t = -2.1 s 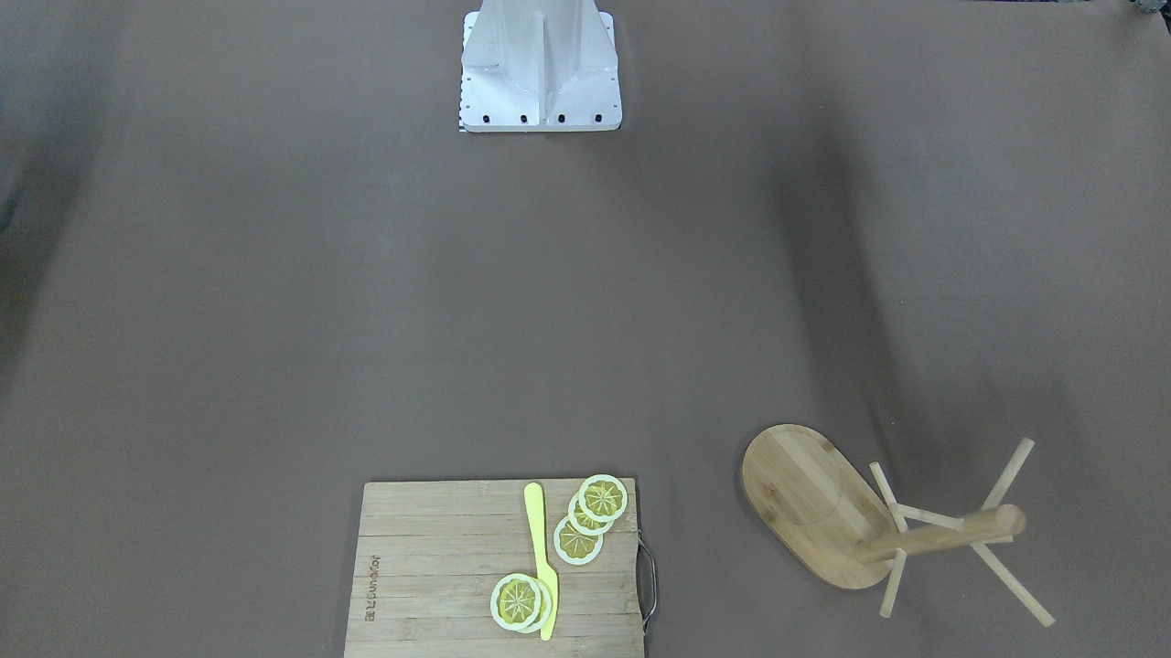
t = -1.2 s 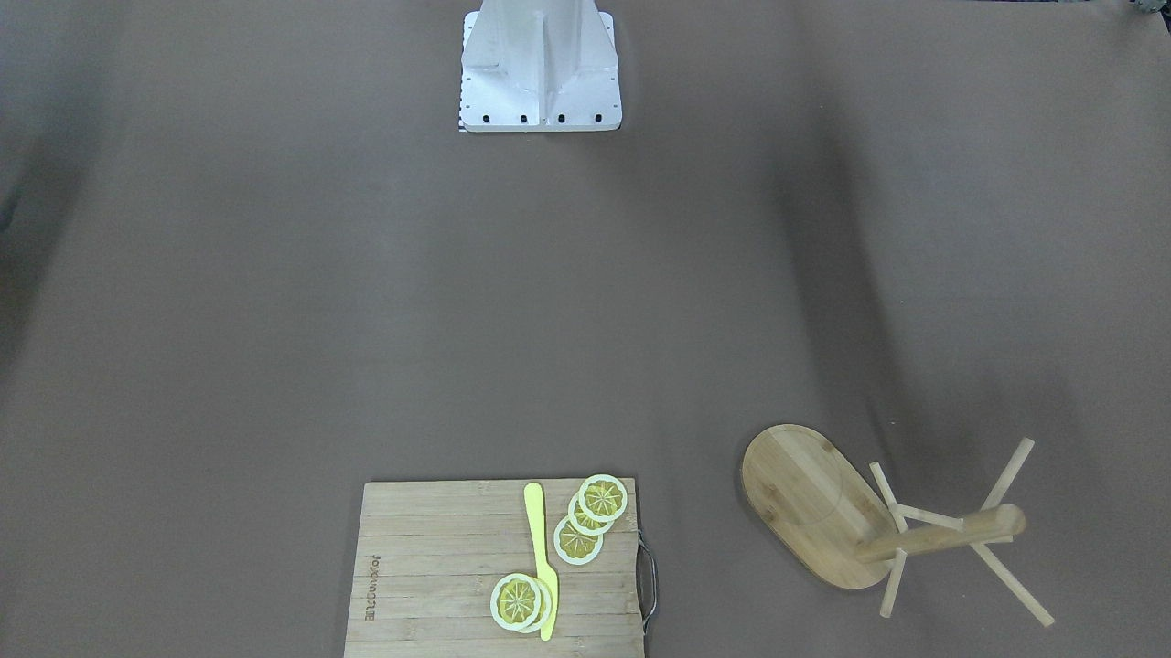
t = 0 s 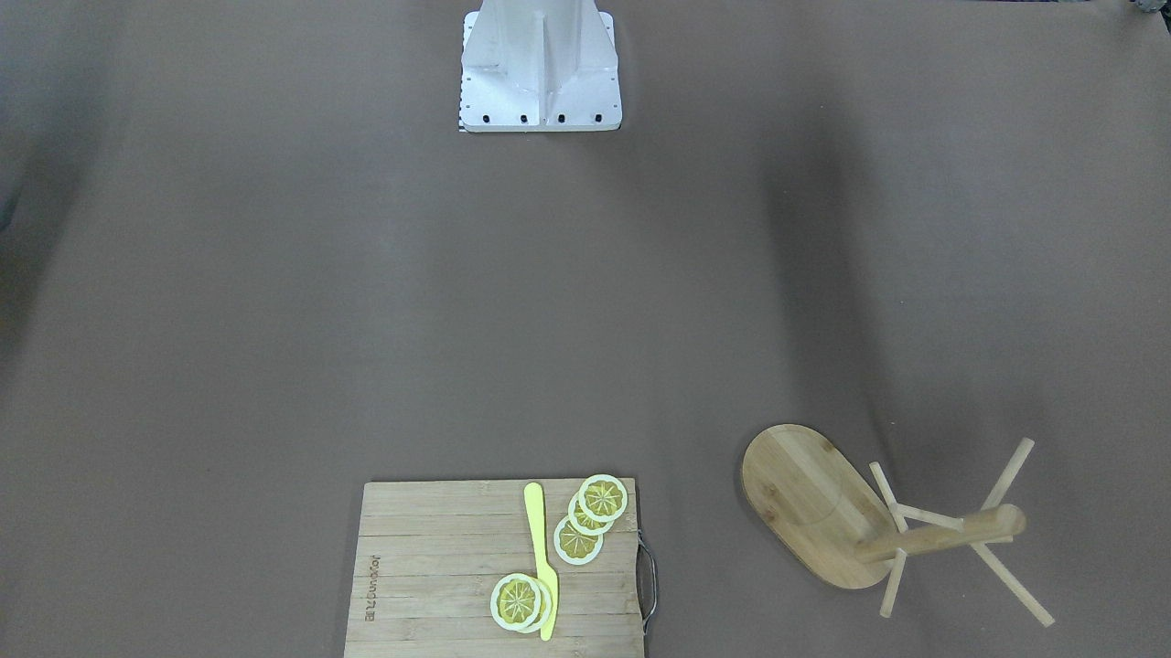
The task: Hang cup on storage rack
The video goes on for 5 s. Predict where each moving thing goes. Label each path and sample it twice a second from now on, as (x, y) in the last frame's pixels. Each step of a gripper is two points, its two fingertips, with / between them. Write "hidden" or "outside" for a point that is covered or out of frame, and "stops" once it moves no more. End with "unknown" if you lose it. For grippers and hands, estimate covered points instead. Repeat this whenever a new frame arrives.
blue mug: hidden hidden hidden hidden hidden hidden hidden hidden hidden (104, 281) (199, 275)
robot's right gripper: outside outside outside outside outside outside outside outside outside outside (192, 265)/(189, 265)

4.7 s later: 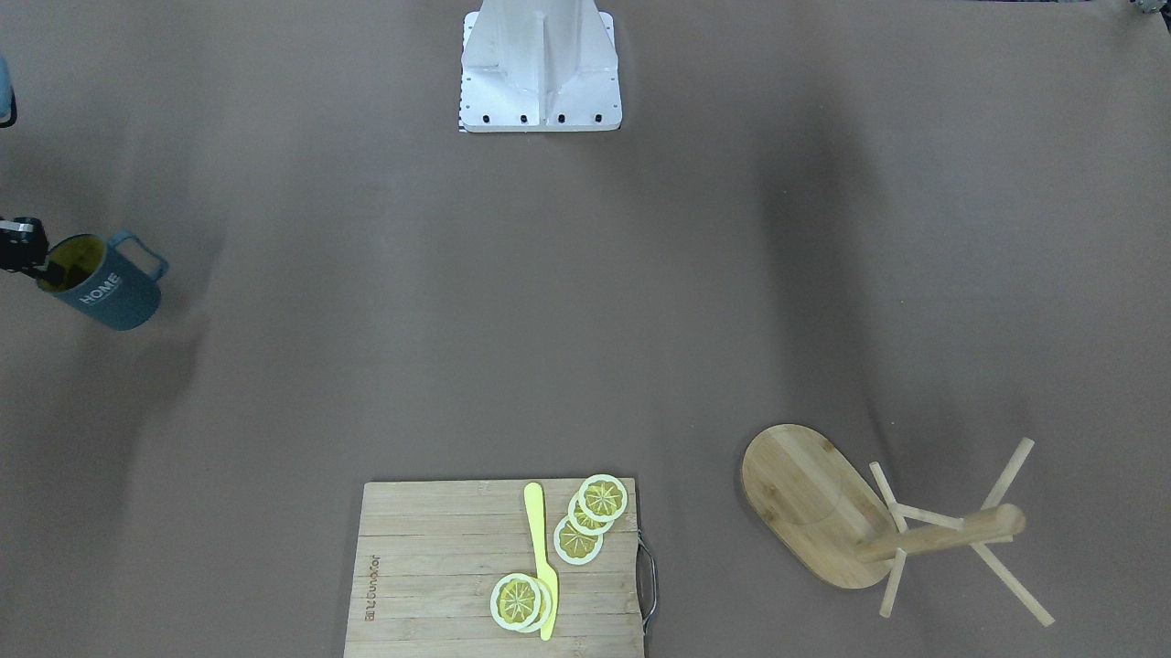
blue mug: (104, 281) (266, 270) (427, 259) (523, 256) (545, 256) (554, 252) stops
robot's left gripper: outside outside outside outside outside outside outside (1169, 242)/(1102, 203) (1027, 272)/(964, 216) (876, 274)/(821, 214) (731, 256)/(687, 200)
robot's right gripper: (45, 267)/(42, 267) (302, 259)/(299, 259) (441, 233)/(438, 233) (494, 246)/(491, 246) (514, 241)/(511, 241) (522, 231)/(519, 231) (541, 224)/(511, 224) (482, 222)/(415, 223) (366, 259)/(293, 262) (299, 287)/(223, 294) (259, 310)/(180, 318)

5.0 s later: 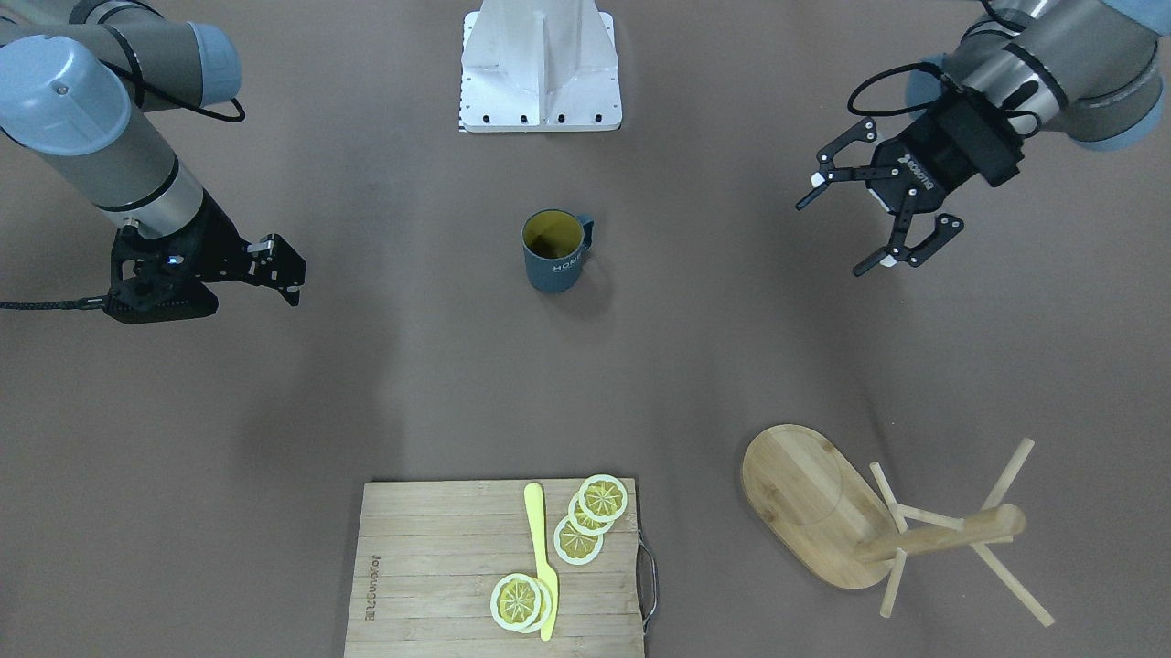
blue mug: (556, 249) (556, 249) (556, 249) (556, 249) (555, 247) (549, 236) (542, 224) (587, 271) (641, 331) (712, 412) (753, 454)
robot's left gripper: (736, 257)/(692, 201) (654, 227)/(613, 178) (620, 230)/(581, 185) (602, 241)/(566, 200) (588, 235)/(569, 213) (578, 224)/(569, 214) (572, 205)/(563, 193) (596, 232)/(586, 219) (671, 299)/(659, 287) (741, 386)/(730, 377) (782, 413)/(775, 409)
robot's right gripper: (261, 309)/(182, 316) (132, 341)/(47, 354) (29, 337)/outside (25, 330)/outside (24, 328)/outside (23, 327)/outside outside outside outside stops

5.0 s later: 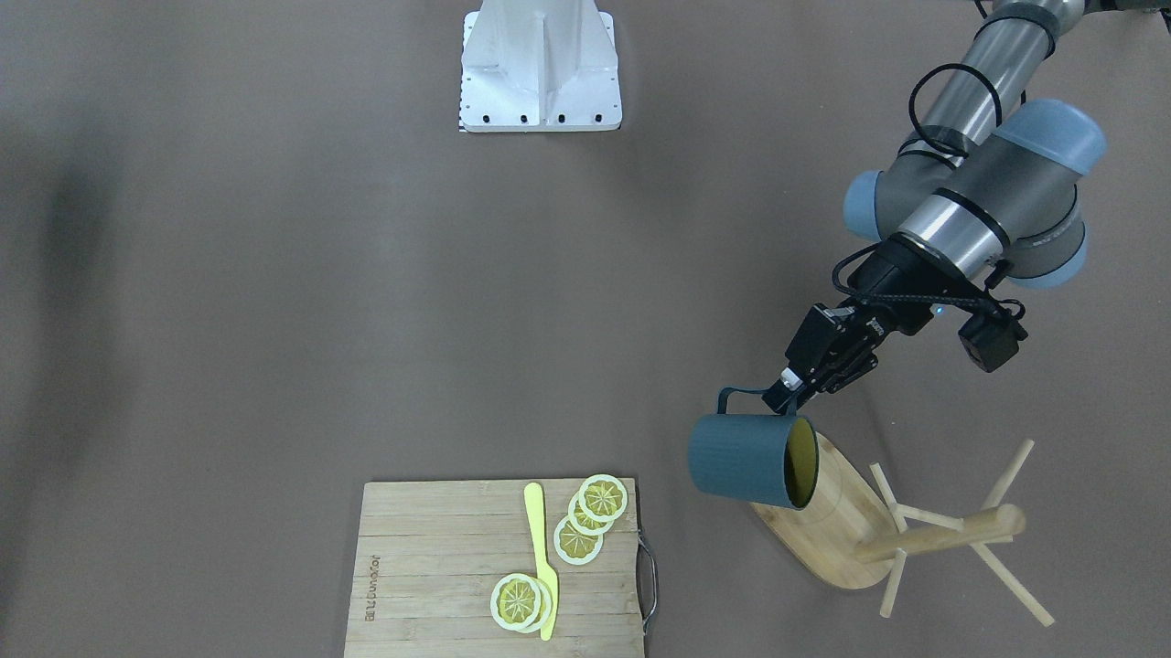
blue mug: (752, 453) (790, 469) (822, 483) (850, 497) (878, 510) (888, 512) (890, 510) (892, 507) (893, 505) (893, 512) (892, 516)
robot's left gripper: (781, 413)/(774, 409) (811, 420)/(812, 420) (849, 444)/(858, 447) (879, 457)/(894, 462) (895, 460)/(914, 468) (906, 463)/(928, 472) (904, 458)/(925, 468) (907, 457)/(928, 467) (908, 456)/(929, 465) (882, 430)/(959, 462) (895, 362)/(967, 384)

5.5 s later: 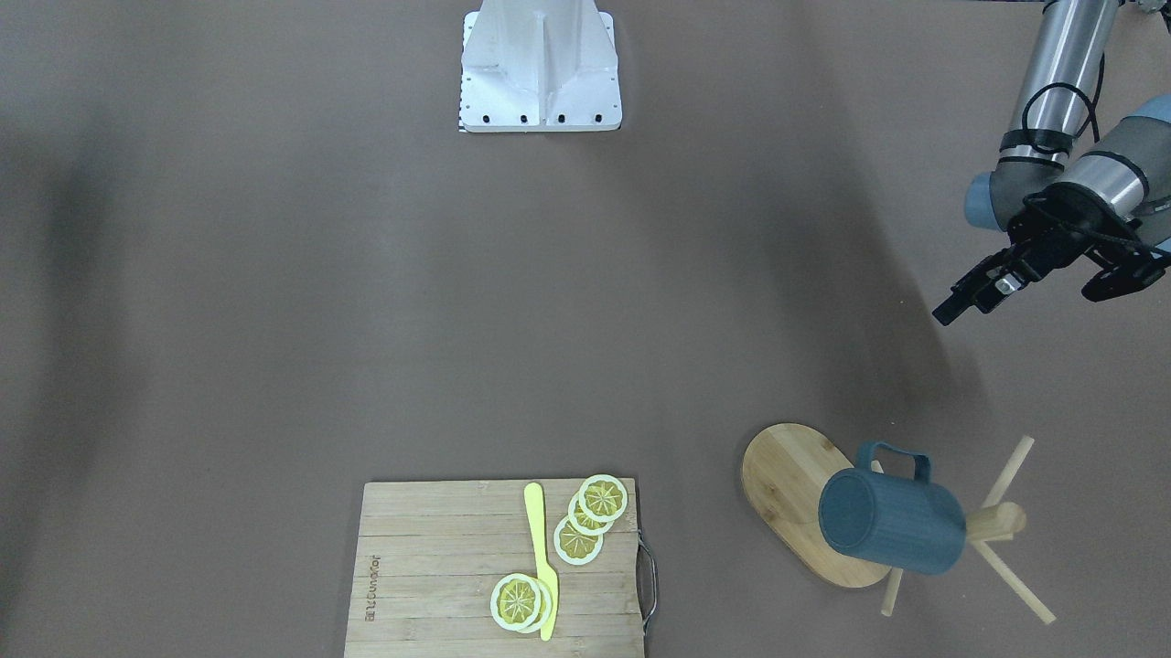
robot's left gripper: (935, 322)/(974, 312) (1011, 331)/(1012, 298) (1087, 343)/(1043, 301) outside/(1133, 336) outside outside outside/(1139, 291) outside/(1123, 275) outside/(1122, 255) outside/(1142, 240) outside/(1143, 236)

